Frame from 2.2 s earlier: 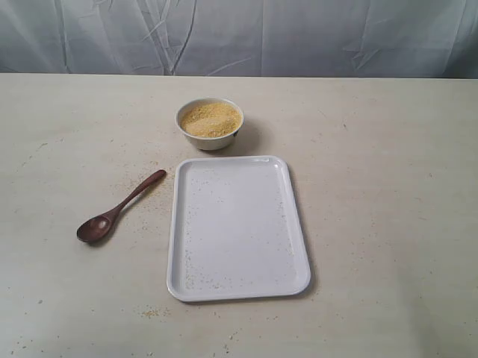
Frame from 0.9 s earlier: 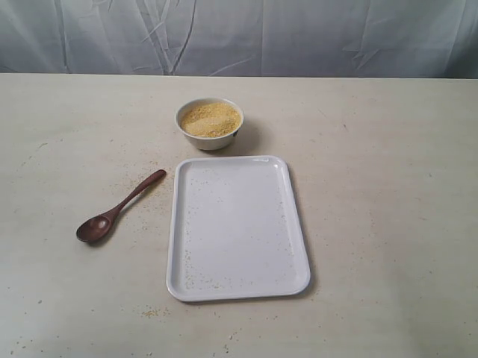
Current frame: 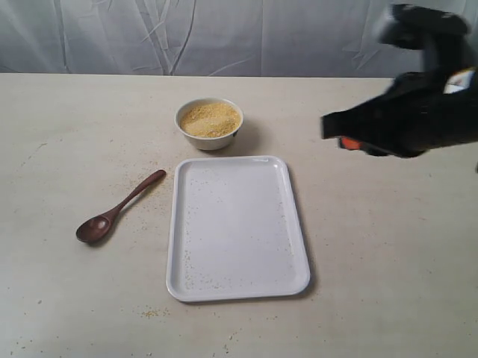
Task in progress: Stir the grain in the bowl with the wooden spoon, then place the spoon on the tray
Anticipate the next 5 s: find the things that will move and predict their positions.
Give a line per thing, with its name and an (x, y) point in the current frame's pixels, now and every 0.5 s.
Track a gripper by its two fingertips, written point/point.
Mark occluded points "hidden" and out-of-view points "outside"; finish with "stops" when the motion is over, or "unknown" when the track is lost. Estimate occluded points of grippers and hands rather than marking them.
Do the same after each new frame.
dark wooden spoon: (119, 208) (119, 208) (119, 208) (120, 208) (133, 208) (147, 210) (149, 211) (153, 216) (159, 222) (161, 225) (157, 225)
robot's right gripper: (336, 140)/(336, 140) (145, 200)/(145, 200) (81, 224)/(81, 224) (87, 233)/(87, 233) (111, 244)/(111, 244) (124, 228)/(124, 228) (107, 222)/(107, 222) (128, 254)/(128, 254) (152, 190)/(152, 190) (190, 182)/(190, 182) (182, 189)/(182, 189)

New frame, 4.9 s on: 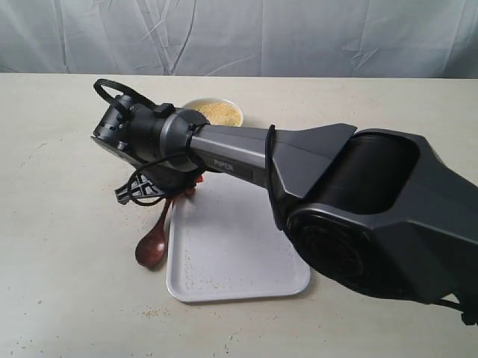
dark wooden spoon: (161, 225) (141, 225) (134, 226) (134, 226) (134, 226) (134, 226) (133, 199) (185, 102) (206, 73) (208, 82) (212, 86)
white rectangular tray: (237, 228) (220, 226) stops
robot's right gripper: (186, 190)/(186, 190) (156, 189)/(156, 189) (137, 187)/(137, 187) (155, 203)/(155, 203) (127, 200)/(127, 200) (108, 213)/(133, 201) (126, 214)/(132, 212) (181, 90)/(187, 91) (205, 51)/(211, 53) (213, 62)/(218, 64) (205, 84)/(210, 85)

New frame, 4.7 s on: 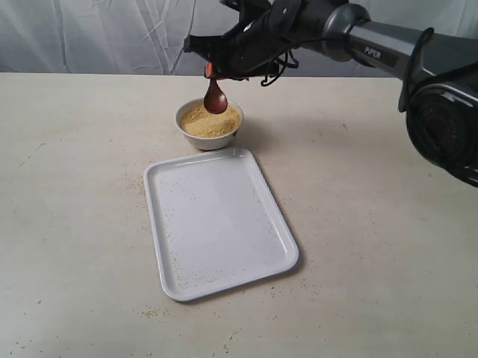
dark wooden spoon: (213, 81) (211, 89) (221, 92) (222, 99) (222, 106) (222, 109) stops
robot's right gripper: (208, 74)/(212, 76) (205, 82)/(210, 83) (213, 87)/(218, 87) (214, 97)/(219, 97) (207, 98)/(227, 98) (240, 71)/(240, 70) (224, 79)/(224, 79) (199, 73)/(199, 73) (202, 87)/(202, 87) (213, 81)/(213, 81) (217, 82)/(217, 82)

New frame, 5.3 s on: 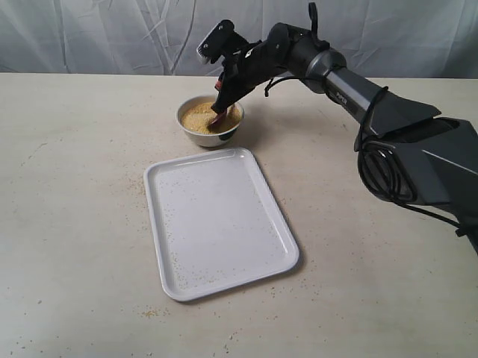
dark wooden spoon: (227, 108) (228, 110) (228, 110) (228, 110) (228, 109) (226, 103) (215, 86) (207, 72) (214, 73) (207, 75) (195, 73)
robot's right gripper: (219, 88)/(219, 88) (228, 88)/(228, 88) (232, 63)/(232, 63) (258, 52)/(258, 52) (238, 78)/(249, 95) (230, 74)/(232, 78) (222, 34)/(224, 36) (189, 44)/(191, 43) (180, 47)/(182, 46) (185, 61)/(187, 60) (174, 40)/(176, 39)

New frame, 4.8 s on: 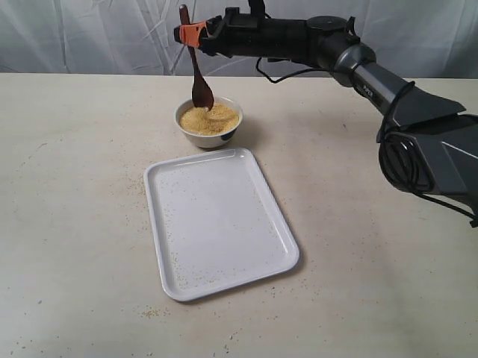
dark wooden spoon: (196, 65) (192, 90) (220, 63) (208, 75) (204, 72) (224, 61) (265, 73) (277, 137) (246, 186) (223, 210) (223, 218)
robot's right gripper: (176, 35)/(178, 34) (171, 67)/(173, 66) (202, 33)/(205, 33) (184, 57)/(186, 56) (182, 38)/(185, 37) (198, 46)/(200, 45) (235, 48)/(239, 48) (247, 103)/(251, 103) (204, 200)/(207, 196) (185, 189)/(223, 182) (302, 196)/(303, 196)

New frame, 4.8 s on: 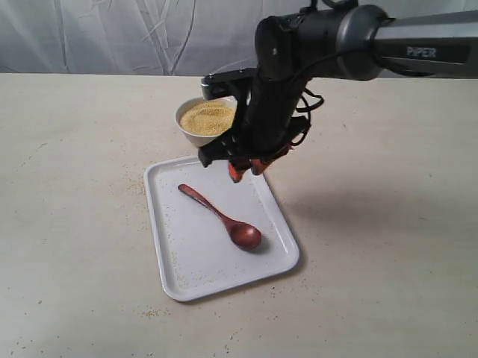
robot's right gripper: (231, 178)/(255, 169) (383, 185)/(383, 185) outside outside outside outside outside outside outside stops

